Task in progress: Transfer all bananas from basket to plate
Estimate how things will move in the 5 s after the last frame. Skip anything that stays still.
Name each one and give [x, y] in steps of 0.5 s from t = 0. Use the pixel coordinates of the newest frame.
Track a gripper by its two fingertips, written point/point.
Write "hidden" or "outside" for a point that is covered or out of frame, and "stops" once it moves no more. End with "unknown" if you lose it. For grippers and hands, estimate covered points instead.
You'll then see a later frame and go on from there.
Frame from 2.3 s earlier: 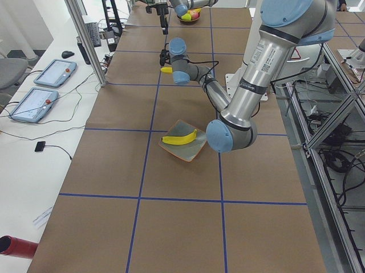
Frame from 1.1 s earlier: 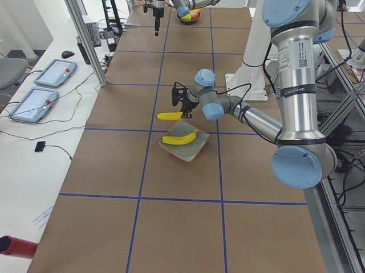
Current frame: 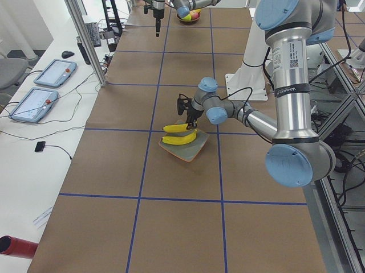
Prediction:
yellow banana: [178, 128] [179, 131] [181, 133] [182, 136] stops
robot's left gripper: [188, 129]/[187, 124] [188, 132]/[187, 120] [184, 124]/[185, 111] [176, 119]/[178, 107] [172, 115]/[175, 104] [170, 115]/[173, 104] [168, 114]/[171, 103] [168, 114]/[171, 104] [167, 115]/[170, 104] stops
robot's right gripper: [158, 38]/[158, 33] [159, 37]/[159, 33] [161, 35]/[160, 29] [166, 24]/[164, 18] [175, 9]/[172, 3] [183, 1]/outside [184, 2]/outside [182, 1]/outside [180, 3]/outside [180, 5]/outside [180, 7]/[180, 1]

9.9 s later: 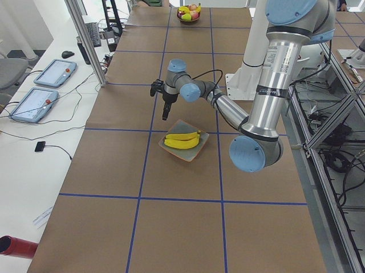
yellow banana: hidden [171, 0] [165, 16] [164, 32] [166, 43] [169, 48] [173, 54] stops
robot's left gripper: [164, 120]/[167, 109] [164, 120]/[167, 109] [160, 113]/[164, 102] [161, 93]/[164, 82] [166, 78]/[167, 65] [169, 63]/[170, 49] [171, 60]/[172, 46] [174, 62]/[175, 48] [177, 63]/[178, 49] [178, 62]/[179, 49] [178, 59]/[178, 53]
robot's right gripper: outside [164, 1]/outside [154, 18]/[155, 16] [151, 34]/[152, 32] [153, 44]/[155, 42] [157, 51]/[159, 49] [161, 52]/[163, 51] [162, 51]/[164, 50] stops

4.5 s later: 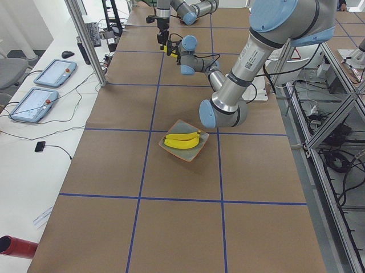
yellow banana: [174, 55] [174, 55] [174, 55] [172, 56] [167, 62] [162, 81] [167, 102] [172, 122] [176, 140] [177, 143] [179, 146]
robot's left gripper: [178, 62]/[179, 49] [178, 59]/[178, 53] [178, 58]/[178, 52] [178, 59]/[178, 53] [172, 64]/[172, 59] [169, 87]/[168, 81] [176, 111]/[175, 105] [182, 126]/[181, 120] [184, 144]/[183, 137] [181, 148]/[179, 142] [181, 150]/[180, 143]
robot's right gripper: [163, 51]/[165, 49] [164, 50]/[166, 49] [163, 50]/[167, 48] [162, 46]/[168, 44] [163, 35]/[168, 34] [163, 31]/[167, 28] stops

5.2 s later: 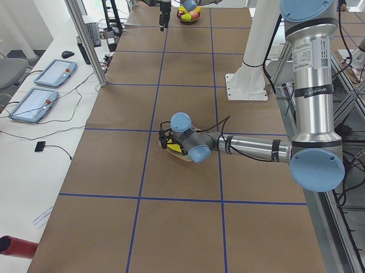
robot's left gripper: [184, 151]/[181, 140] [185, 150]/[182, 134] [166, 133]/[164, 117] [155, 119]/[152, 104] stops
robot's right gripper: [163, 32]/[167, 30] [163, 32]/[166, 29] [165, 24]/[167, 20] [176, 11]/[176, 7] [187, 5]/[185, 1] [194, 4]/[191, 1] [198, 7]/[196, 4] [191, 5]/[188, 2] [187, 7]/[185, 4] [188, 10]/[185, 8] [189, 13]/[186, 10]

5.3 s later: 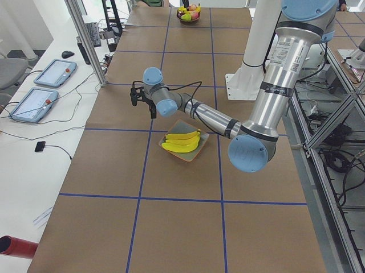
yellow banana: [191, 10] [191, 10] [191, 10] [191, 10] [191, 10] [190, 9] [189, 8] [186, 4] [182, 1] [178, 12] [174, 27]
robot's left gripper: [153, 117]/[152, 102] [153, 117]/[152, 103] [153, 117]/[152, 103] [154, 118]/[153, 103] [155, 117]/[154, 103] [155, 117]/[154, 103] [155, 117]/[154, 103] [155, 117]/[154, 103] [156, 117]/[154, 103] [156, 111]/[156, 97] [159, 101]/[159, 88]
robot's right gripper: [189, 13]/[187, 10] [190, 13]/[188, 10] [190, 15]/[188, 12] [190, 15]/[188, 13] [190, 15]/[188, 13] [189, 15]/[188, 14] [187, 14]/[186, 12] [186, 6]/[185, 5] [178, 1]/outside [163, 9]/[163, 8] [156, 28]/[158, 27]

